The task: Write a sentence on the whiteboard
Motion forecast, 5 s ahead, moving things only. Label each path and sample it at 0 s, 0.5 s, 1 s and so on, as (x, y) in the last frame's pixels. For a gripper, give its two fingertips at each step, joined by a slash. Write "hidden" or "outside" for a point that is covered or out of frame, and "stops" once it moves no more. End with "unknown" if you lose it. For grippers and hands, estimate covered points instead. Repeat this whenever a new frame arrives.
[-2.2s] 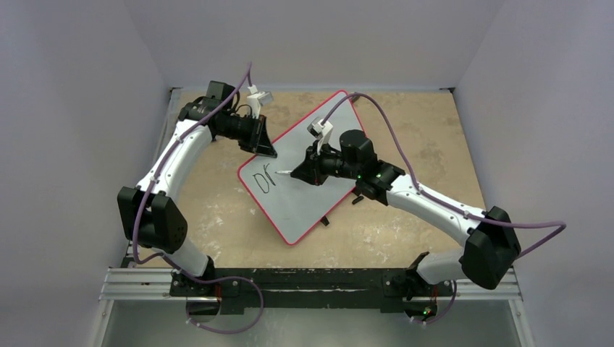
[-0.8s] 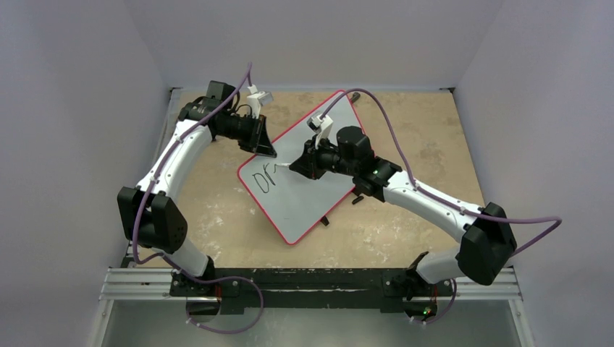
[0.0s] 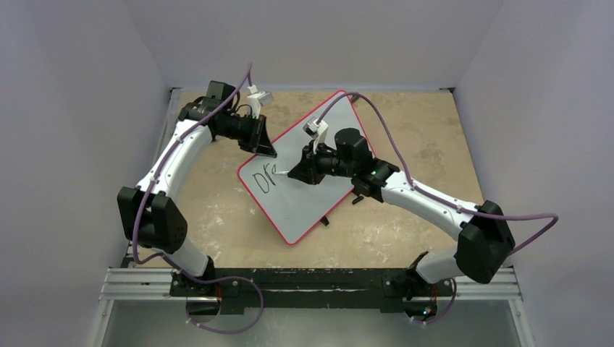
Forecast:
white marker pen: (288, 173) (294, 173) (295, 165) (301, 155) (298, 156) (299, 158) (301, 159) (302, 155) (304, 158) (310, 154) (309, 147)
robot's right gripper: (290, 172)/(291, 171) (296, 172)/(298, 171) (297, 164)/(298, 163) (302, 153)/(304, 152) (299, 156)/(300, 155) (299, 167)/(300, 166) (303, 166)/(304, 165) (303, 151)/(305, 150) (306, 161)/(308, 161) (313, 159)/(315, 158) (309, 147)/(311, 146)

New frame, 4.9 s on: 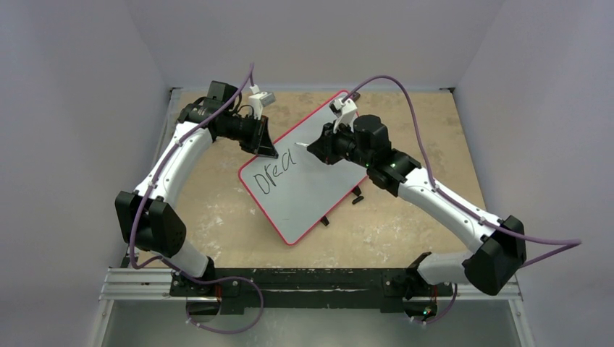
white marker pen: (309, 147) (309, 152) (312, 161) (311, 151) (313, 149) (316, 155) (315, 152) (311, 140) (315, 145) (320, 152) (325, 152)
robot's right gripper: (310, 146)/(312, 145) (310, 152)/(312, 151) (314, 163)/(316, 162) (310, 148)/(312, 148) (314, 146)/(316, 145) (318, 158)/(319, 157) (315, 151)/(316, 150) (312, 140)/(314, 139) (316, 143)/(318, 142) (321, 151)/(322, 151) (325, 151)/(327, 150)

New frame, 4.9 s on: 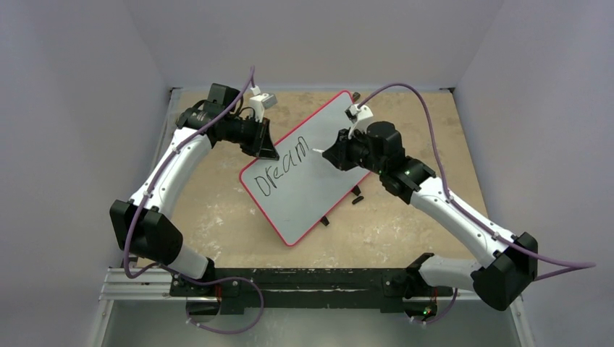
white marker pen: (325, 153) (322, 145) (326, 137) (325, 138) (323, 140) (321, 142) (325, 146) (329, 149) (330, 148) (329, 144) (322, 165)
robot's right gripper: (325, 152)/(327, 152) (323, 144)/(325, 144) (327, 137)/(328, 136) (325, 133)/(327, 133) (323, 135)/(324, 134) (322, 141)/(324, 141) (328, 141)/(330, 141) (331, 148)/(332, 148) (327, 152)/(328, 151) (328, 146)/(329, 145) (328, 160)/(330, 159)

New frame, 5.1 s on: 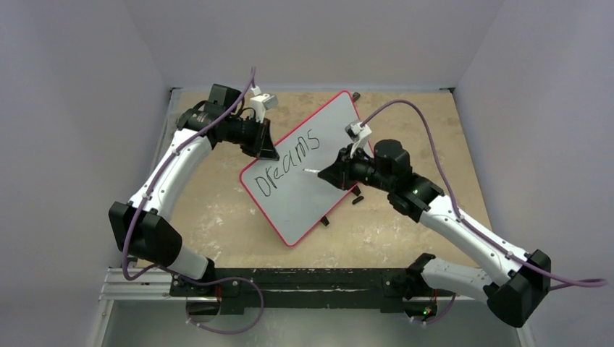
white marker pen: (319, 173) (308, 209) (298, 211) (293, 211) (291, 210) (292, 207) (292, 207) (292, 209) (292, 210) (294, 209) (296, 203)
robot's right gripper: (320, 172)/(321, 171) (307, 211)/(308, 209) (299, 210)/(300, 209) (293, 209)/(295, 207) (292, 209)/(293, 207) (293, 206)/(294, 205) (292, 202)/(293, 201) (291, 203)/(292, 202) (292, 209)/(294, 208) (296, 208)/(298, 207) (297, 202)/(298, 201)

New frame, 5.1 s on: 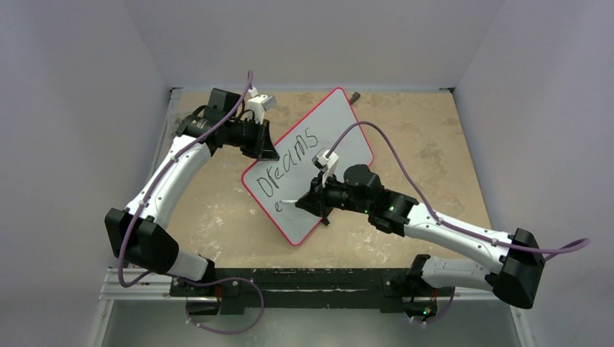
white marker pen: (296, 202) (297, 201) (297, 200) (296, 201) (294, 203) (298, 202) (298, 198) (298, 198) (303, 198) (306, 190) (307, 188)
robot's right gripper: (297, 201)/(298, 200) (298, 199)/(299, 198) (299, 198)/(300, 197) (295, 200)/(297, 199) (296, 203)/(298, 202) (299, 201)/(301, 200) (299, 196)/(300, 195) (299, 197)/(300, 196) (305, 200)/(307, 199) (306, 189)/(308, 188) (308, 187)/(310, 186)

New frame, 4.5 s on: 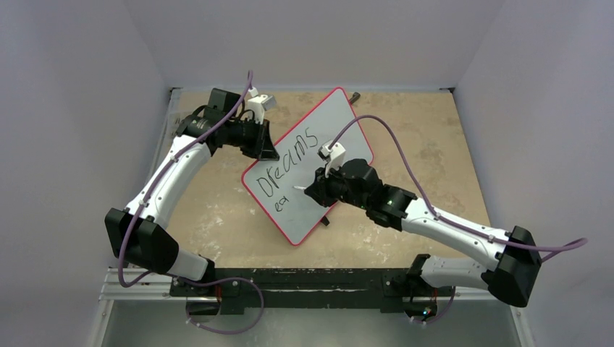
white marker pen: (306, 190) (307, 188) (303, 192) (305, 198) (309, 196) (310, 188) (307, 177) (307, 177) (313, 189) (314, 191) (312, 186)
robot's right gripper: (307, 189)/(309, 188) (308, 187)/(309, 186) (304, 190)/(306, 189) (306, 197)/(307, 196) (310, 195)/(312, 194) (311, 187)/(313, 186) (307, 175)/(308, 174) (308, 177)/(310, 176) (315, 189)/(317, 188) (315, 190)/(317, 189) (312, 183)/(314, 182)

